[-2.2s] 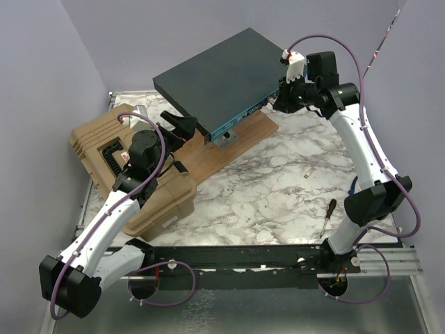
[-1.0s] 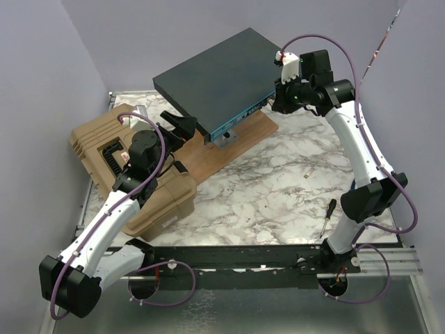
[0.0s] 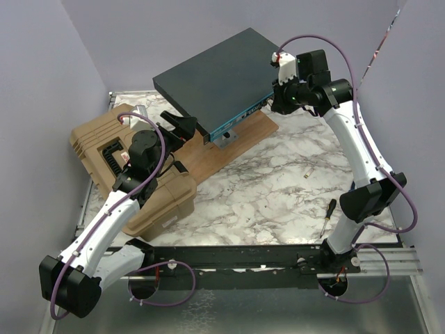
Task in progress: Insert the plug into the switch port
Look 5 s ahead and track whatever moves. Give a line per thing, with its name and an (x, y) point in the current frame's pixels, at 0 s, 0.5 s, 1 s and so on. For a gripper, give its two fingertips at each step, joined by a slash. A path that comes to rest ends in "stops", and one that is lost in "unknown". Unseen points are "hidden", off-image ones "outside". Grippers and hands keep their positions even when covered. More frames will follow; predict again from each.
robot's left gripper: (178, 130)/(194, 118) (179, 130)/(195, 118) (179, 129)/(194, 117) (179, 129)/(194, 117) (185, 128)/(198, 115) (197, 124)/(204, 109) (204, 120)/(205, 111) stops
robot's right gripper: (272, 108)/(273, 108) (273, 106)/(274, 106) (272, 104)/(273, 103) (270, 101)/(270, 101) (266, 99)/(269, 97) (279, 98)/(287, 95) (277, 107)/(280, 107) (274, 105)/(274, 105) (272, 100)/(272, 100) stops

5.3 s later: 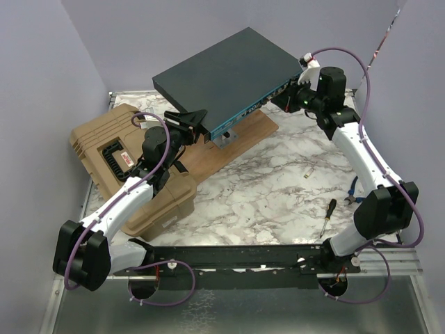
robot's right gripper: (269, 99)/(269, 99) (269, 98)/(269, 98) (269, 95)/(269, 95) (269, 105)/(275, 103) (269, 108)/(279, 100) (272, 102)/(281, 95) (270, 99)/(277, 93) (273, 97)/(274, 96) (275, 97)/(275, 97) (270, 96)/(271, 95) (268, 94)/(269, 94)

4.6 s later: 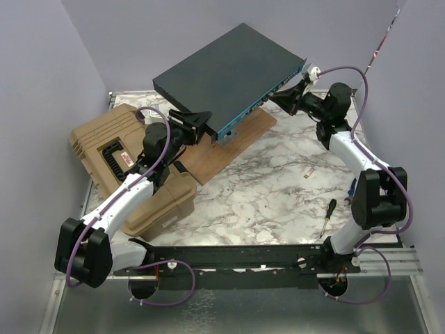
small metal plug module: (268, 95) (266, 94) (266, 94) (268, 95) (270, 98) (271, 98) (271, 98) (277, 98) stops
robot's right gripper: (270, 96)/(270, 95) (268, 94)/(268, 94) (269, 96)/(269, 96) (272, 98)/(272, 97) (276, 101)/(277, 100) (276, 103)/(281, 98) (273, 103)/(277, 98) (275, 101)/(275, 101) (288, 102)/(288, 102) (285, 102)/(286, 102) (280, 102)/(280, 102)

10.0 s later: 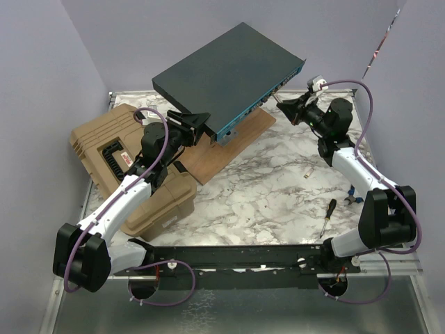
small metal plug module: (277, 98) (276, 97) (276, 97) (273, 96) (270, 95) stops
robot's right gripper: (280, 102)/(280, 102) (278, 101)/(278, 101) (278, 102)/(278, 101) (276, 102)/(276, 102) (275, 98)/(275, 98) (270, 94)/(270, 94) (280, 98)/(286, 94) (281, 97)/(282, 96) (277, 98)/(277, 98) (274, 95)/(274, 95) (273, 94)/(273, 94)

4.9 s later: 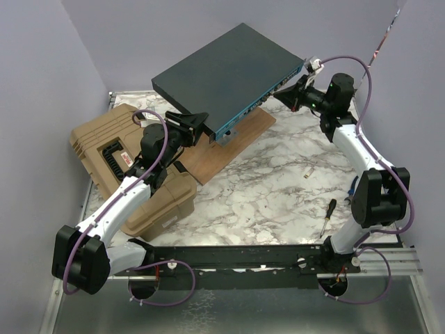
robot's right gripper: (273, 94)/(273, 94) (273, 93)/(273, 93) (275, 96)/(276, 95) (280, 97)/(284, 100) (278, 94)/(279, 98) (274, 95)/(274, 98) (272, 94)/(272, 97) stops

